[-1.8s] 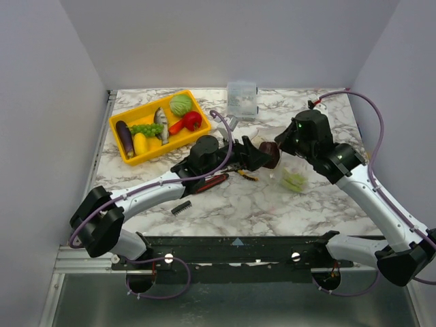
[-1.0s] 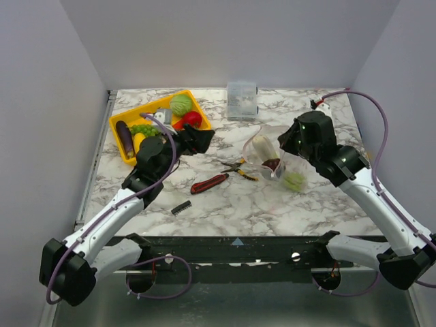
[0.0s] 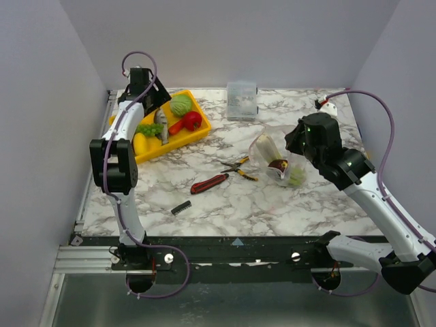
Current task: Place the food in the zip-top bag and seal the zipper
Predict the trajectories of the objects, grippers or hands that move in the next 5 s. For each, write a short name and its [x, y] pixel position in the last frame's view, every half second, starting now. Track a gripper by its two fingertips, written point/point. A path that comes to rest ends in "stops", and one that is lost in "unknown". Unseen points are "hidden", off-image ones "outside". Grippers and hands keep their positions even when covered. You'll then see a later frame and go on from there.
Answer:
dark red food piece: [278, 166] [279, 168] [280, 168] [280, 168] [280, 168] [280, 168] [277, 168] [275, 169] [278, 170] [277, 173] [277, 182]
red tomato: [192, 121] [192, 121] [192, 121] [194, 120] [194, 121] [194, 115] [235, 132] [262, 146] [277, 161] [275, 161] [284, 172]
white and green leafy vegetable: [279, 161] [280, 161] [281, 162] [281, 162] [281, 162] [281, 162] [279, 162] [279, 163] [287, 161] [283, 162] [265, 169]
robot's left gripper: [154, 108]/[167, 98] [157, 119]/[171, 110] [175, 123]/[187, 114] [184, 122]/[198, 110] [186, 125]/[197, 114] [186, 120]/[198, 109] [235, 132]/[243, 130] [252, 143]/[263, 146] [259, 144]/[278, 152] [246, 151]/[263, 158] [280, 158]/[280, 158]
robot's right gripper: [287, 136]/[287, 136] [288, 137]/[288, 137] [288, 137]/[288, 137] [288, 138]/[288, 138] [288, 138]/[288, 138] [289, 138]/[289, 138] [284, 137]/[284, 137] [289, 139]/[289, 139] [293, 138]/[294, 138] [295, 139]/[295, 139] [307, 146]/[307, 146]

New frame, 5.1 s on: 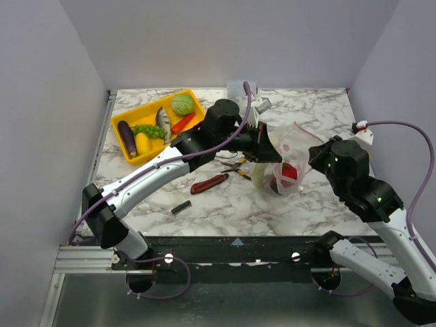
clear zip-top bag: [286, 160] [302, 171] [300, 170] [299, 168] [300, 168] [298, 169] stops
dark red food piece: [277, 184] [318, 192] [315, 189] [314, 187] [314, 187] [313, 188] [313, 188] [312, 187] [310, 186] [309, 185] [308, 182]
red tomato: [286, 174] [310, 175] [307, 170] [306, 170] [306, 169] [304, 169] [304, 169] [303, 169] [303, 169] [302, 167] [300, 162]
yellow mango: [142, 144] [142, 144] hidden hidden [142, 144] hidden hidden hidden [261, 145] [277, 162] [286, 165]
white and green leafy vegetable: [261, 171] [295, 169] [292, 170] [291, 168] [292, 168] [290, 169] [289, 169] [288, 168] stops
robot's left gripper: [282, 159]/[282, 159] [267, 154]/[273, 155] [197, 135]/[209, 134] [138, 147]/[154, 139] [134, 145]/[149, 139] [141, 153]/[150, 148] [139, 145]/[147, 141] [194, 132]/[201, 129] [258, 158]/[263, 158] [272, 173]/[278, 170] [276, 170]/[286, 164]
robot's right gripper: [313, 148]/[313, 148] [317, 149]/[317, 149] [312, 148]/[312, 148] [311, 147]/[311, 147] [312, 147]/[313, 148] [310, 147]/[310, 147] [309, 147]/[309, 147] [307, 147]/[307, 147] [305, 144]/[305, 144] [298, 144]/[298, 144] [298, 142]/[298, 142]

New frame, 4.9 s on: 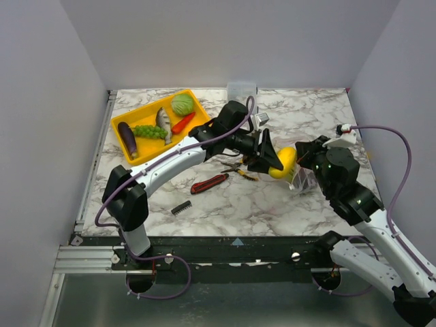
yellow mango: [283, 162] [298, 177] [301, 178] [302, 178] [303, 179] [303, 179] [304, 180] [304, 180] [297, 178] stops
round green cabbage: [183, 104] [183, 104] [183, 104] [183, 104] [183, 104] [182, 104] [182, 102] [183, 102] [183, 102] [182, 111] [181, 126]
robot's left gripper: [276, 173]/[283, 168] [270, 169]/[282, 165] [227, 134]/[246, 135] [165, 120]/[181, 106] [178, 115]/[182, 97] [174, 115]/[177, 96] [174, 111]/[177, 93] [174, 112]/[178, 92] [179, 110]/[180, 99] [178, 112]/[178, 111] [177, 130]/[178, 128]
robot's right gripper: [298, 142]/[298, 142] [300, 143]/[300, 143] [304, 143]/[304, 143] [305, 144]/[305, 144] [306, 144]/[306, 144] [306, 145]/[306, 145] [307, 145]/[307, 145] [307, 145]/[307, 145] [309, 142]/[309, 142] stops

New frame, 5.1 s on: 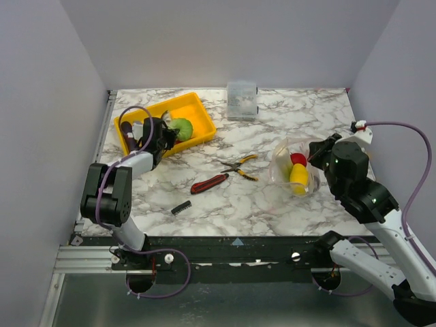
red tomato: [298, 161] [296, 163] [290, 163] [290, 162] [291, 161] [289, 163] stops
round green cabbage: [181, 129] [202, 126] [266, 170] [279, 169] [285, 177] [293, 183] stops
white and green leafy vegetable: [285, 166] [283, 166] hidden hidden [279, 167] [278, 170] stops
robot's left gripper: [177, 133]/[177, 131] [195, 117]/[197, 116] [257, 166]/[259, 168] [271, 162]/[278, 165] [264, 158]/[279, 167] [222, 144]/[236, 146] [165, 138]/[181, 128] [144, 141]/[155, 125] [143, 141]/[148, 122] [148, 145]/[150, 127] [149, 139]/[149, 139]
robot's right gripper: [312, 143]/[312, 143] [307, 144]/[307, 144] [298, 144]/[298, 144] [294, 145]/[294, 145] [301, 143]/[301, 143] stops

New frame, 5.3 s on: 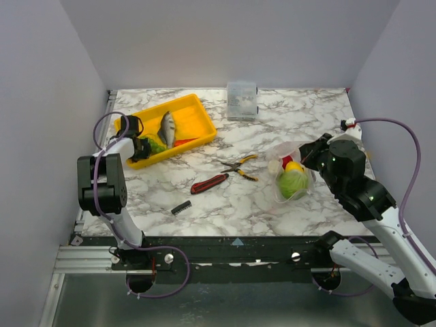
clear zip-top bag: [291, 170] [291, 170] [290, 170] [288, 170] [286, 170] [283, 169] [283, 168] [284, 168] [286, 168] [295, 164] [299, 162]
yellow mango: [294, 174] [294, 174] [293, 174] [291, 173] [290, 172] [286, 171] hidden hidden hidden hidden [298, 166]
round green cabbage: [293, 184] [293, 184] [293, 184] [291, 183] [290, 184] [286, 183] [282, 182] [281, 182] [284, 183] [292, 183] [298, 179]
bunch of green grapes: [152, 145] [154, 147] [187, 131] [254, 181] [275, 185] [282, 183] [284, 171] [285, 171] [287, 172] [300, 168] [303, 167]
robot's left gripper: [149, 152]/[149, 152] [147, 155]/[147, 154] [187, 123]/[187, 123] [257, 170]/[257, 170] [280, 173]/[280, 173] [288, 172]/[288, 172] [284, 154]/[286, 155] [267, 159]/[277, 163] [260, 175]/[270, 179] [284, 182]/[284, 182] [290, 164]/[290, 164]
robot's right gripper: [301, 145]/[301, 145] [301, 145]/[301, 145] [299, 144]/[300, 144] [302, 144]/[302, 144] [297, 143]/[297, 143] [295, 143]/[295, 143] [293, 144]/[293, 144] [293, 144]/[293, 144] [294, 144]/[294, 144] [305, 140]/[305, 140] [314, 141]/[314, 141]

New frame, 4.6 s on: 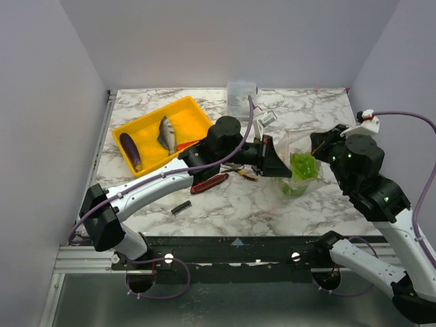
clear zip-top bag: [297, 163] [300, 162] [300, 163] [310, 172] [305, 172] [309, 172] [300, 170] [306, 171] [302, 171] [310, 173] [310, 173]
red tomato: [294, 162] [296, 159] [295, 156] [306, 160] [286, 163] [297, 164] [279, 163] [286, 164] [280, 161] [286, 164] [284, 164]
yellow mango: hidden [298, 166] [297, 165] [311, 170] [301, 172] [306, 172] [298, 172] [303, 170] [299, 171] [304, 172] [304, 171]
round green cabbage: [294, 183] [298, 178] [298, 178] [312, 185] [307, 186] [313, 186] [303, 185] [310, 185] [307, 186] [319, 188] [319, 188]
bunch of green grapes: [304, 167] [303, 168] [309, 170] [320, 176] [315, 174] [320, 174] [311, 173] [316, 172] [313, 172] [322, 171] [322, 171]
white and green leafy vegetable: hidden hidden [287, 168] [298, 170] [292, 171] [296, 172] [287, 170] [292, 171] [290, 171] [298, 176] [298, 176]
robot's left gripper: [293, 174]/[293, 174] [288, 165]/[288, 165] [293, 157]/[293, 157] [267, 154]/[271, 153] [187, 125]/[199, 121] [161, 140]/[172, 132] [161, 130]/[173, 123] [159, 144]/[171, 136] [130, 137]/[150, 127] [122, 149]/[141, 143] [120, 151]/[137, 148]
robot's right gripper: [313, 133]/[313, 133] [314, 144]/[314, 144] [330, 137]/[330, 137] [329, 144]/[329, 144] [329, 144]/[329, 144] [326, 143]/[326, 143] [323, 142]/[323, 142] [323, 141]/[323, 141] [325, 141]/[325, 141] [329, 141]/[329, 141] [331, 141]/[331, 141]

